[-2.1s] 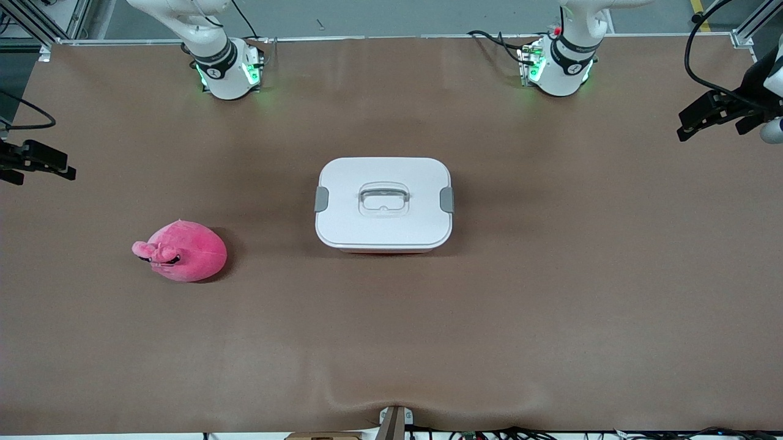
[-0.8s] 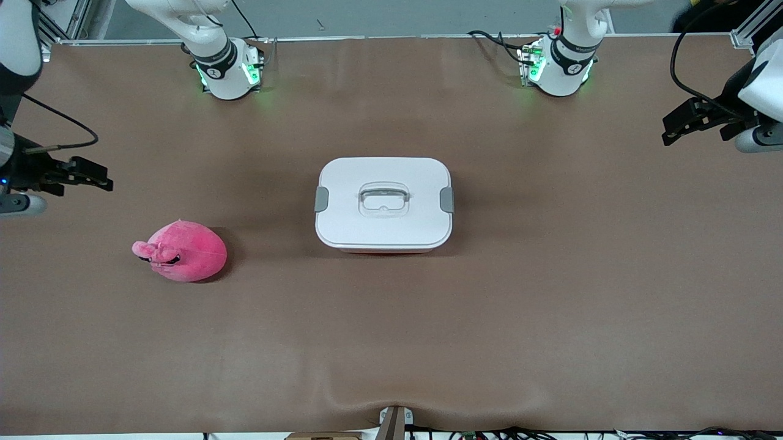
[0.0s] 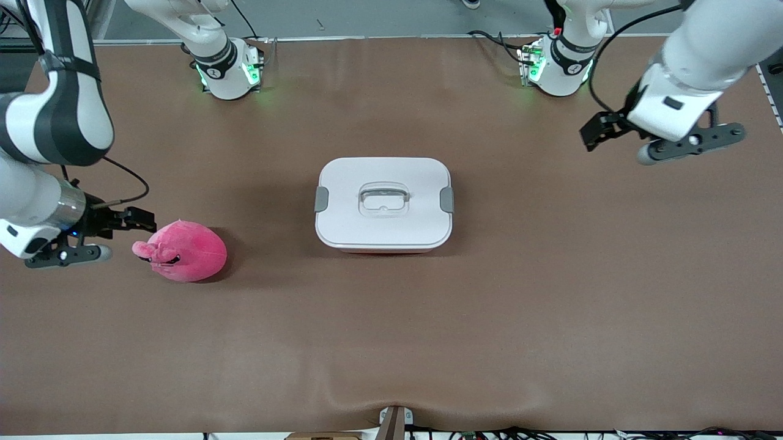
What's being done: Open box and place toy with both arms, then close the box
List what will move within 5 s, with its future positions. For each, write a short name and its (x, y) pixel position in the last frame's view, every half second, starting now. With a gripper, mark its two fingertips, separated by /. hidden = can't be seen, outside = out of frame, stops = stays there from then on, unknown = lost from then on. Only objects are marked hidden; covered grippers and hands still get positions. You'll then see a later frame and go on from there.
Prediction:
pink plush toy: (184, 251) (184, 251) (185, 252) (186, 253) (188, 255) (180, 250) (169, 242) (166, 234) (165, 227) (173, 224) (182, 221)
robot's left gripper: (588, 147)/(636, 136) (533, 152)/(573, 130) (481, 165)/(507, 133) (439, 182)/(451, 146) (411, 189)/(414, 155) (389, 192)/(391, 163) (383, 203)/(385, 176) (382, 205)/(383, 187) (383, 199)/(383, 196) (382, 198)/(383, 196) (386, 184)/(386, 182)
robot's right gripper: (112, 235)/(153, 229) (138, 253)/(174, 248) (154, 253)/(175, 250) (163, 254)/(168, 253) (162, 253)/(164, 252) (145, 242)/(147, 241) (132, 234)/(134, 233) (127, 221)/(130, 220) (131, 216)/(133, 215) (145, 210)/(147, 210) (146, 211)/(149, 210)

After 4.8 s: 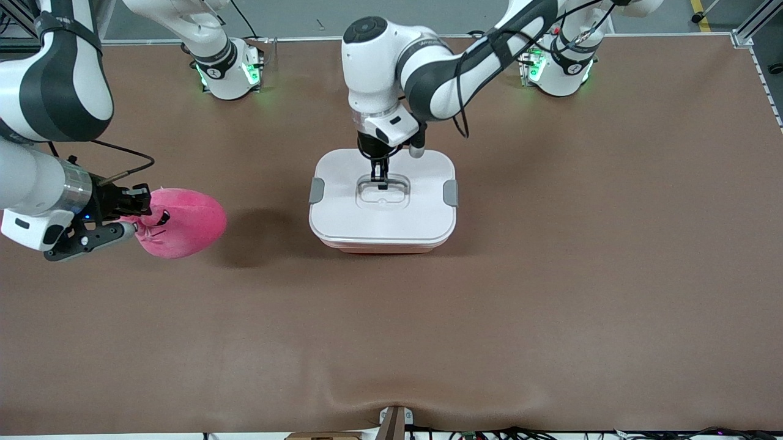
pink plush toy: (177, 222) (188, 219) (195, 220) (244, 215) (283, 201) (320, 189) (344, 183) (350, 188) (349, 193) (348, 196) (389, 206)
white box lid with grey handle: (383, 197) (414, 190) (476, 188) (529, 198) (575, 198) (613, 191) (630, 185) (626, 181) (616, 178) stops
robot's left gripper: (382, 189)/(382, 186) (413, 180)/(413, 178) (484, 182)/(484, 179) (534, 196)/(534, 193) (585, 199)/(586, 196) (625, 192)/(627, 190) (638, 189)/(640, 186) (635, 185)/(637, 183) (628, 183)/(630, 180) (622, 182)/(624, 179) (622, 182)/(624, 179)
robot's right gripper: (145, 211)/(147, 211) (160, 207)/(162, 205) (170, 205)/(172, 204) (218, 199)/(220, 197) (266, 181)/(267, 179) (315, 164)/(316, 162) (344, 151)/(344, 149) (349, 165)/(348, 163) (347, 166)/(346, 164) (344, 167)/(344, 165) (343, 178)/(337, 158)

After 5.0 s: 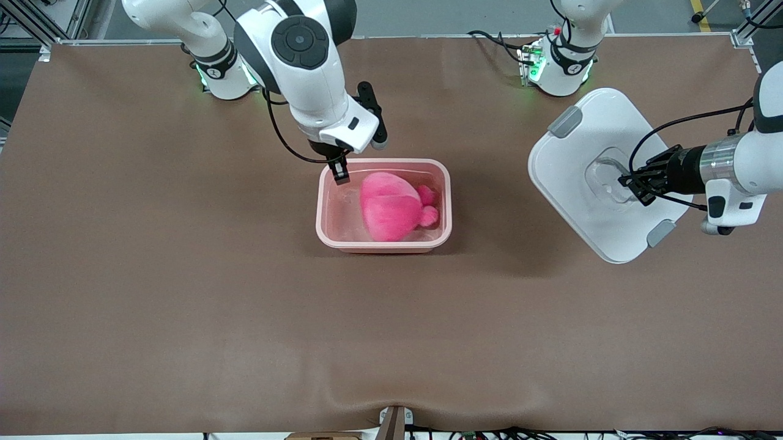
white box lid with grey handle: (611, 176) (594, 176) (557, 181) (504, 190) (441, 201) (403, 206) (390, 202) stops
robot's left gripper: (622, 182)/(624, 179) (616, 181)/(618, 179) (573, 185)/(574, 182) (510, 195)/(510, 192) (433, 203)/(433, 200) (407, 203)/(407, 200) (391, 196)/(391, 193) (385, 193)/(385, 191) stops
robot's right gripper: (342, 179)/(336, 157) (303, 207)/(298, 167) (219, 219)/(227, 176) (167, 193)/(195, 154) (90, 177)/(135, 150) (51, 167)/(101, 160) (48, 155)/(96, 157) (32, 155)/(80, 157) (19, 161)/(70, 157) (17, 165)/(68, 161) (14, 167)/(65, 164)

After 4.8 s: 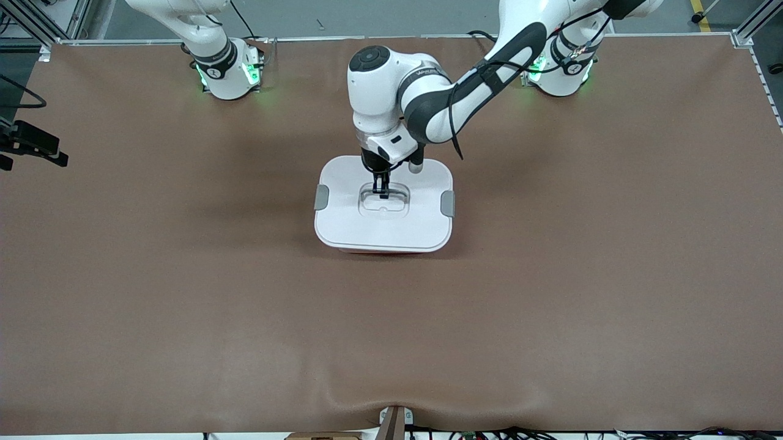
robot's left gripper: (383, 197)/(384, 195) (384, 197)/(384, 195) (384, 195)/(384, 192) (384, 194)/(384, 192) (389, 201)/(390, 193) (387, 205)/(391, 178) (424, 188)/(429, 154) (505, 185)/(525, 149) (587, 187)/(621, 158) (636, 173)/(680, 151) (671, 130)/(722, 115)

